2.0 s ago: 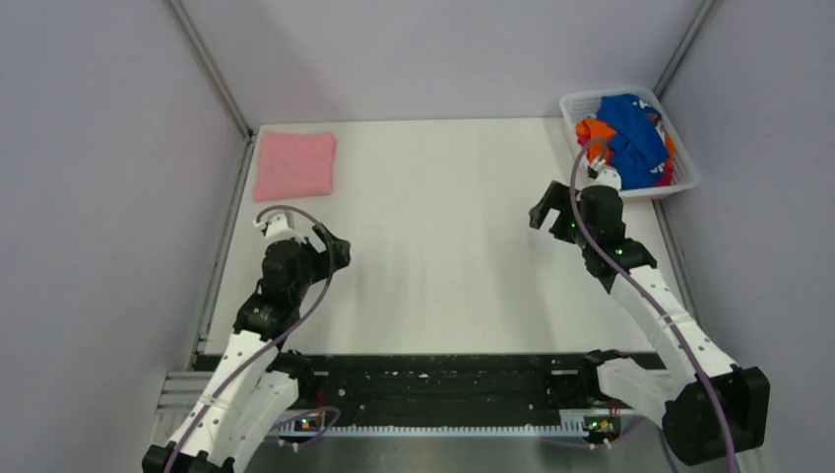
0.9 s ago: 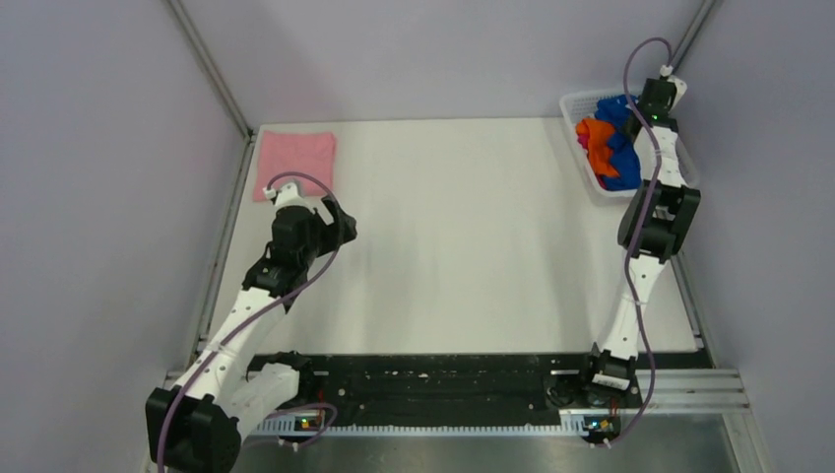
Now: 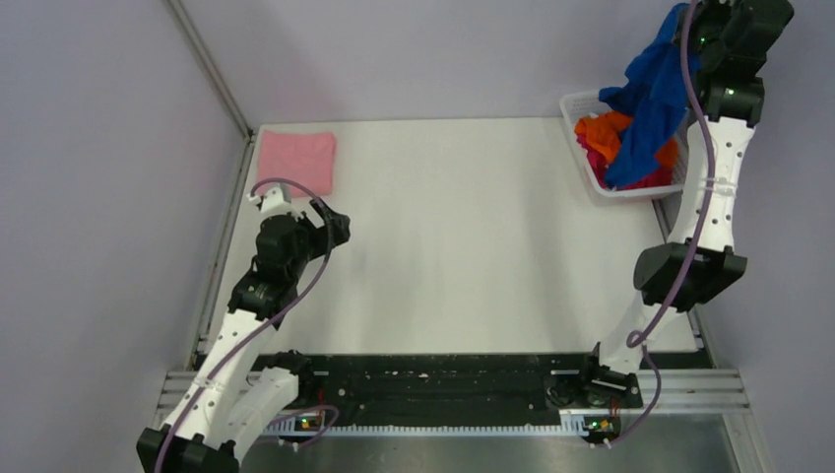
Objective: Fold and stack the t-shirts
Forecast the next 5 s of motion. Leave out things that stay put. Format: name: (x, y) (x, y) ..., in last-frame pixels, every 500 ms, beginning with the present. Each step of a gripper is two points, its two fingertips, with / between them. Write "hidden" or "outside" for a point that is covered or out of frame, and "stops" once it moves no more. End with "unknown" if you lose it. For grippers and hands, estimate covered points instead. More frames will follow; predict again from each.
blue t-shirt: (650, 102) (519, 92) (426, 221) (437, 251) (437, 252) (438, 252) (439, 250) (440, 249) (442, 247) (448, 241) (434, 218)
robot's left gripper: (314, 233)/(346, 217) (306, 239)/(338, 224) (298, 253)/(329, 234) (322, 306)/(351, 285) (359, 331)/(380, 317) (376, 308)/(382, 305) (368, 289)/(368, 289) (366, 274)/(366, 274) (362, 274)/(362, 274) (350, 242)/(350, 242) (297, 167)/(297, 167)
robot's right gripper: (679, 11)/(680, 12) outside (502, 146)/(504, 145) (538, 229)/(574, 243) (535, 279)/(560, 291) (521, 272)/(542, 281) (548, 248)/(568, 260) (556, 242)/(571, 256) (555, 239)/(557, 241) (562, 205)/(562, 205) (618, 146)/(619, 147)

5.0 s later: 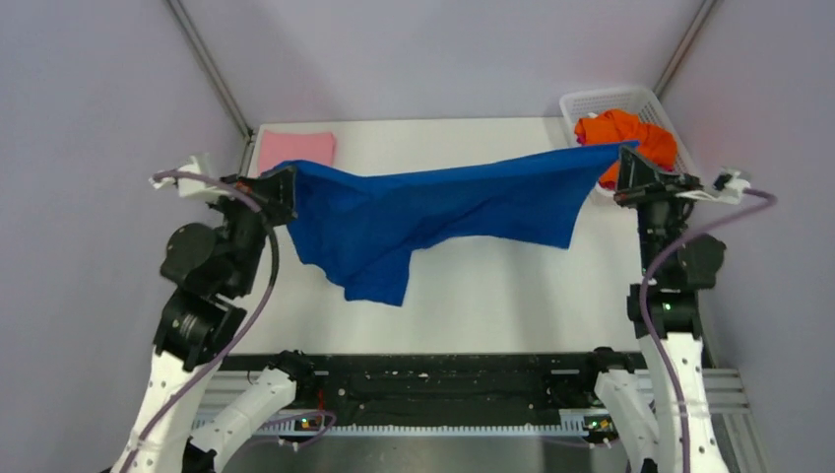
blue t-shirt: (433, 216) (439, 258) (449, 275) (447, 284) (447, 284) (447, 284) (447, 283) stops
robot's left gripper: (291, 165)/(291, 165) (189, 174)/(189, 174) (271, 94)/(271, 94) (335, 171)/(356, 163) (370, 187)/(397, 172) (394, 200)/(409, 189) (409, 170)/(409, 170) (418, 151)/(444, 144) (395, 153)/(424, 140) (403, 176)/(428, 160) (407, 144)/(428, 126)
robot's right gripper: (627, 144)/(628, 145) (728, 179)/(728, 178) (671, 144)/(672, 144) (565, 188)/(590, 202) (545, 185)/(575, 200) (532, 204)/(561, 218) (533, 208)/(562, 223) (536, 210)/(567, 225) stops

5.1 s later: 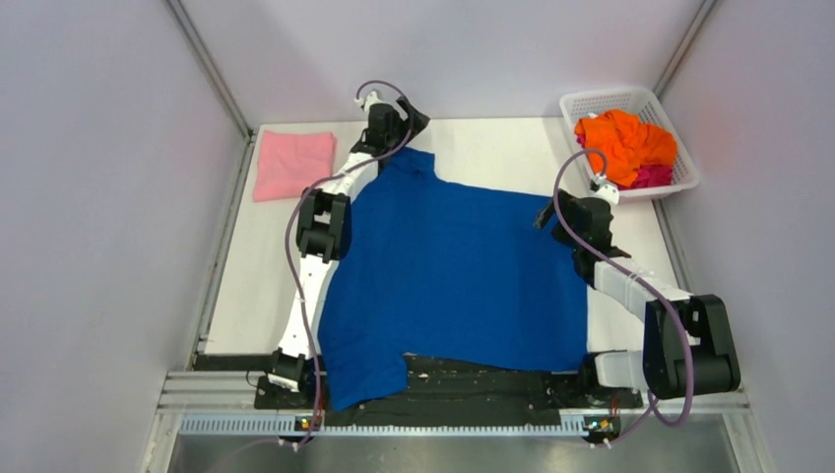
blue t-shirt: (447, 276) (447, 276) (447, 276) (448, 275) (449, 272) (449, 272) (449, 272) (444, 252) (440, 232) stops
robot's left gripper: (407, 136)/(427, 118) (391, 135)/(412, 114) (388, 160)/(408, 136) (394, 159)/(412, 135) (419, 135)/(428, 112) (421, 128)/(440, 110) (379, 170)/(409, 157) (358, 192)/(382, 173) (352, 166)/(373, 146) (346, 188)/(377, 171) (339, 322)/(369, 310)
robot's right gripper: (539, 213)/(571, 228) (539, 213)/(571, 228) (539, 214)/(570, 229) (540, 216)/(571, 231) (541, 216)/(573, 231) (540, 219)/(572, 234) (533, 219)/(565, 233) (519, 195)/(550, 206) (510, 168)/(539, 179) (531, 180)/(564, 194) (544, 223)/(575, 242)

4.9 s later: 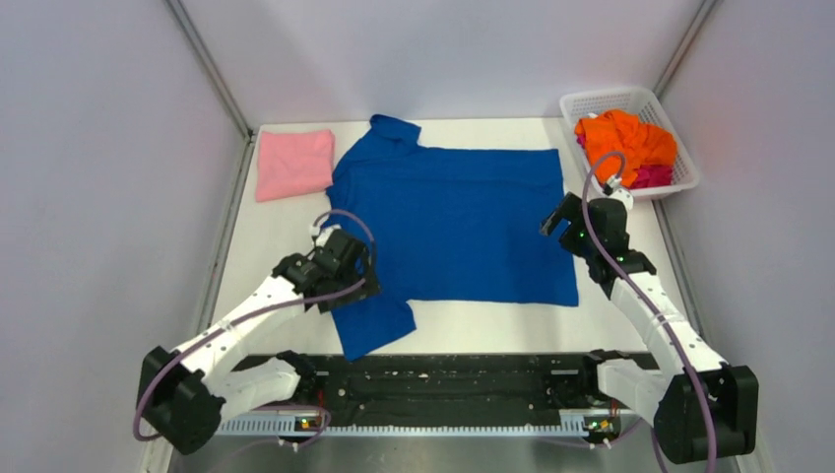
blue t-shirt: (440, 229) (440, 229) (440, 229) (440, 229) (440, 229) (438, 233) (438, 229) (439, 219) (441, 208) stops
robot's left gripper: (341, 303)/(375, 290) (339, 358)/(361, 348) (353, 352)/(357, 351) (356, 350)/(356, 350) (357, 346)/(357, 346) (352, 356)/(352, 356) (373, 318)/(373, 318) (372, 239)/(372, 239) (357, 204)/(357, 204) (349, 175)/(374, 168) (353, 199)/(383, 190)
robot's right gripper: (543, 221)/(575, 239) (542, 234)/(574, 253) (544, 245)/(575, 265) (556, 284)/(581, 304) (567, 298)/(571, 301) (567, 302)/(567, 303) (564, 299)/(564, 299) (563, 248)/(563, 248) (570, 233)/(571, 233) (565, 223)/(568, 226) (534, 214)/(565, 229)

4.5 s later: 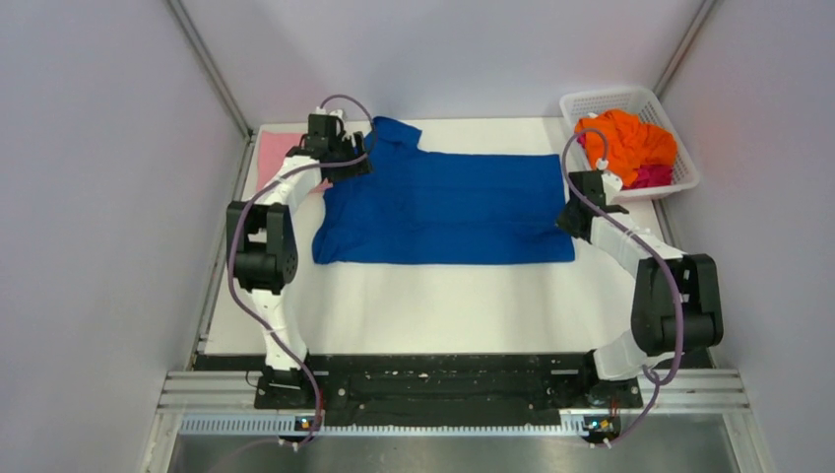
blue t-shirt: (441, 204) (441, 204) (441, 204) (436, 246) (434, 260) stops
robot's left gripper: (349, 176)/(373, 169) (353, 198)/(382, 189) (357, 240)/(382, 225) (344, 293)/(370, 274) (335, 284)/(362, 263) (344, 173)/(365, 162) (348, 177)/(366, 172) (361, 169)/(362, 168) (360, 166)/(360, 166) (359, 179)/(359, 179) (349, 202)/(349, 202)
robot's right gripper: (565, 224)/(568, 226) (535, 213)/(567, 228) (504, 228)/(535, 240) (506, 274)/(538, 285) (511, 267)/(546, 278) (518, 213)/(553, 226) (525, 192)/(558, 203) (530, 186)/(560, 196) (538, 188)/(559, 195) (549, 198)/(553, 199) (554, 197)/(554, 197)

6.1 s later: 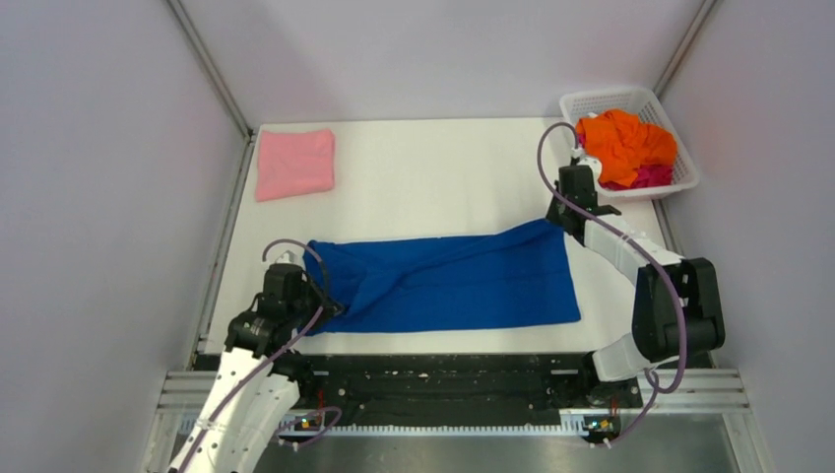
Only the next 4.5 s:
blue t-shirt: (441, 282) (438, 284) (438, 284) (438, 284) (438, 285) (438, 285) (438, 277) (439, 256) (442, 234) (442, 233)
robot's left gripper: (338, 310)/(342, 307) (327, 316)/(355, 294) (356, 283)/(386, 267) (381, 292)/(413, 283) (401, 321)/(436, 324) (400, 309)/(439, 313) (348, 279)/(378, 260) (404, 178)/(426, 158) (451, 146)/(462, 124) (437, 143)/(466, 130)
robot's right gripper: (555, 213)/(556, 213) (559, 229)/(591, 246) (546, 228)/(579, 247) (542, 227)/(575, 245) (546, 231)/(578, 249) (537, 234)/(569, 251) (474, 254)/(508, 258) (457, 285)/(490, 283) (432, 296)/(461, 287) (470, 285)/(502, 286)

